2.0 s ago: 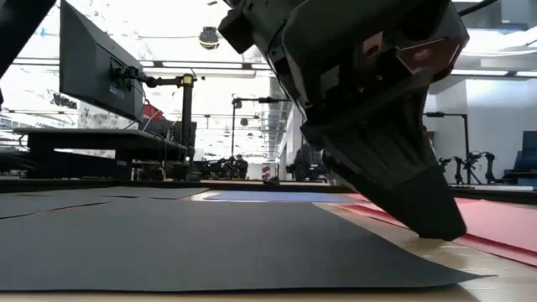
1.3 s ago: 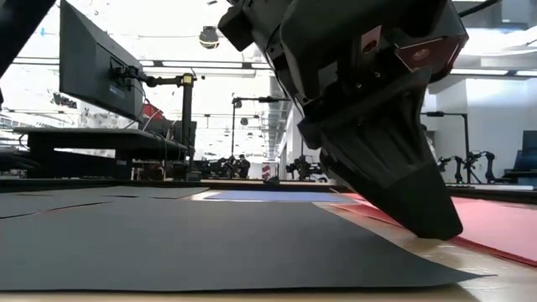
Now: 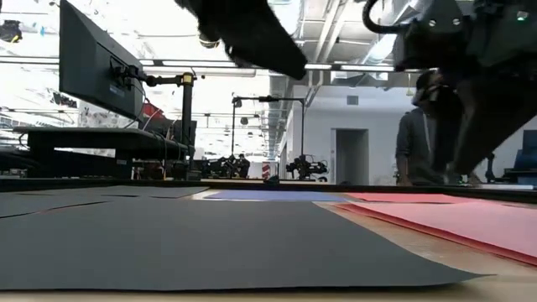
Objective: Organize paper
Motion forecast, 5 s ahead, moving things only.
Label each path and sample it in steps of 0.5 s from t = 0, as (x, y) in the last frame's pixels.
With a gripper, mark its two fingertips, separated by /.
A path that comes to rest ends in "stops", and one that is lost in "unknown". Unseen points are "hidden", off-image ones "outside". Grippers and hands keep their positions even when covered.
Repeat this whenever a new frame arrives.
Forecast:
pink paper stack: (468, 221) (468, 221) (468, 221) (471, 220) (481, 219) (488, 218) stops
black paper sheet: (197, 242) (197, 242) (197, 242) (197, 242) (197, 242) (197, 242) (197, 242) (197, 242) (199, 242) (221, 242) (248, 246)
robot's left gripper: (306, 75)/(307, 68) (315, 115)/(316, 111) (304, 127)/(304, 123) (302, 129)/(302, 125) (302, 129)/(302, 125) (302, 129)/(302, 125) (302, 129)/(302, 125) (249, 117)/(249, 113) (198, 87)/(198, 82) (190, 104)/(190, 100) (191, 103)/(191, 99)
robot's right gripper: (465, 171)/(441, 169) (515, 169)/(469, 164) (451, 189)/(423, 187) (475, 231)/(442, 223) (515, 231)/(479, 222) (525, 229)/(487, 220) (508, 201)/(474, 196) (423, 161)/(401, 158) (262, 160)/(257, 159) (271, 215)/(262, 209) (289, 208)/(278, 203)

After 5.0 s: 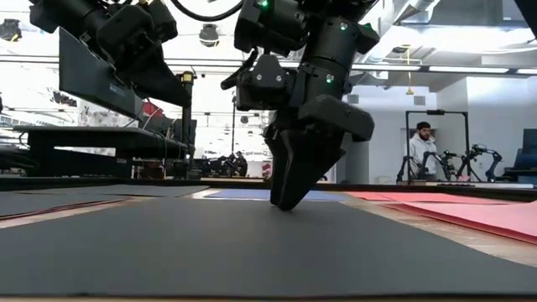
black paper sheet: (124, 191) (124, 191) (124, 191) (124, 191) (124, 191) (124, 190) (124, 188) (124, 186) (123, 182) (121, 175) (122, 166)
red paper sheet: hidden hidden hidden hidden hidden hidden hidden hidden (125, 183) (122, 178) (122, 167)
blue paper sheet: hidden hidden hidden hidden hidden hidden hidden hidden (124, 185) (122, 180) (127, 174)
robot's left gripper: (191, 103)/(191, 99) (163, 136)/(162, 134) (140, 176)/(135, 180) (135, 187)/(122, 195) (129, 185)/(110, 196) (124, 187)/(105, 201) (135, 168)/(121, 182) (125, 182)/(110, 196) (131, 174)/(120, 190) (140, 164)/(131, 181) (143, 156)/(135, 174)
robot's right gripper: (289, 208)/(278, 203) (241, 152)/(235, 151) (227, 146)/(225, 145) (227, 145)/(225, 145) (225, 144)/(223, 143) (223, 142)/(221, 141) (222, 141)/(221, 141) (222, 141)/(221, 141) (222, 141)/(221, 141) (220, 140)/(219, 139) (213, 135)/(214, 135)

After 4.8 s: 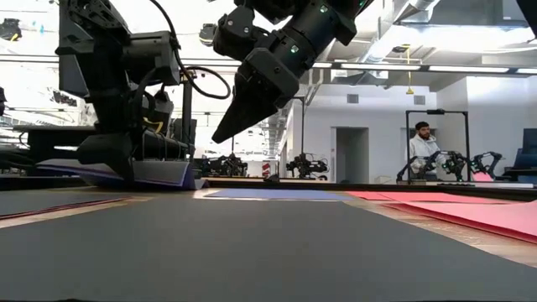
black paper sheet: (120, 172) (124, 157) (125, 152) (122, 155) stops
red paper sheet: (121, 174) (124, 157) (124, 150) (122, 154) (120, 157) stops
blue paper sheet: (122, 178) (134, 169) (138, 166) (136, 167) (132, 167) (129, 169) stops
robot's left gripper: (141, 161)/(132, 179) (154, 140)/(147, 159) (152, 135)/(146, 154) (147, 139)/(141, 154) (139, 145)/(134, 153) (136, 150)/(130, 157) stops
robot's right gripper: (216, 138)/(217, 138) (213, 135)/(214, 135) (213, 135)/(214, 135) (213, 135)/(214, 135) (213, 135)/(214, 135) (213, 135)/(214, 135) (194, 118)/(197, 118) (177, 146)/(182, 133) (172, 158)/(179, 144) (168, 147)/(174, 131) (171, 147)/(174, 138)

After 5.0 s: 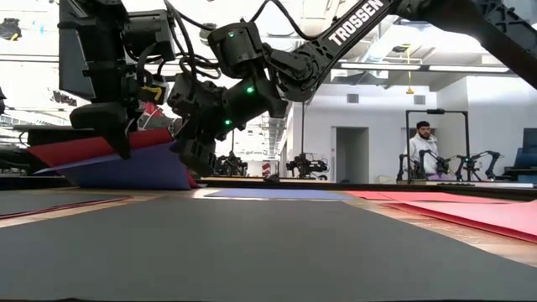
blue paper sheet: (127, 169) (127, 170) (127, 169) (119, 167) stops
robot's left gripper: (134, 151)/(128, 157) (134, 151)/(128, 157) (134, 151)/(128, 157) (132, 151)/(126, 158) (133, 141)/(127, 147) stops
robot's right gripper: (171, 147)/(174, 138) (170, 145)/(171, 140) (171, 144)/(171, 144) (164, 153)/(164, 153) (166, 156)/(166, 156) (179, 162)/(183, 156) (177, 166)/(182, 157) (177, 158)/(181, 153) (179, 161)/(181, 156) (178, 157)/(181, 153) (177, 156)/(180, 152)

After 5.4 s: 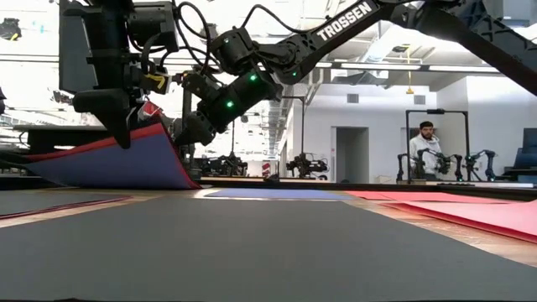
red paper sheet: (116, 160) (116, 162) (116, 162) (116, 162) (117, 161) (119, 174) (122, 186) stops
robot's left gripper: (134, 142)/(128, 147) (137, 141)/(131, 147) (138, 141)/(132, 147) (140, 141)/(135, 147) (146, 130)/(141, 135) (143, 128)/(138, 135) (135, 146)/(135, 147) (135, 146)/(135, 146) (136, 146)/(136, 146) stops
robot's right gripper: (174, 141)/(177, 138) (166, 141)/(169, 138) (162, 134)/(165, 132) (162, 132)/(162, 132) (165, 133)/(165, 133) (165, 133)/(165, 133) (164, 133)/(164, 133) (169, 153)/(171, 150) (172, 154)/(180, 147) (158, 153)/(167, 148) (159, 146)/(159, 146)

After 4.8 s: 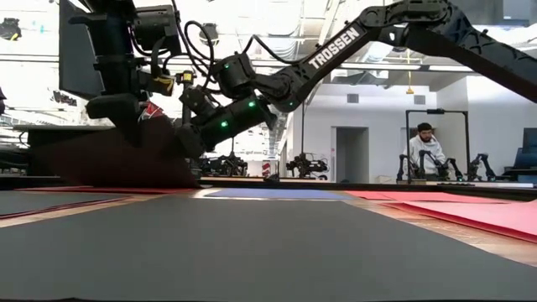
black paper sheet: (117, 155) (124, 149) (112, 125) (132, 90) (166, 63) (206, 25) (289, 29) (258, 40) (275, 8) (288, 4) (281, 4)
robot's left gripper: (140, 146)/(140, 146) (140, 138)/(140, 138) (143, 77)/(143, 77) outside outside outside outside outside outside (79, 45)/(54, 20) (148, 5)/outside
robot's right gripper: (156, 153)/(162, 150) (155, 134)/(155, 134) (145, 98)/(145, 98) (159, 32)/(159, 32) outside outside outside outside outside outside outside

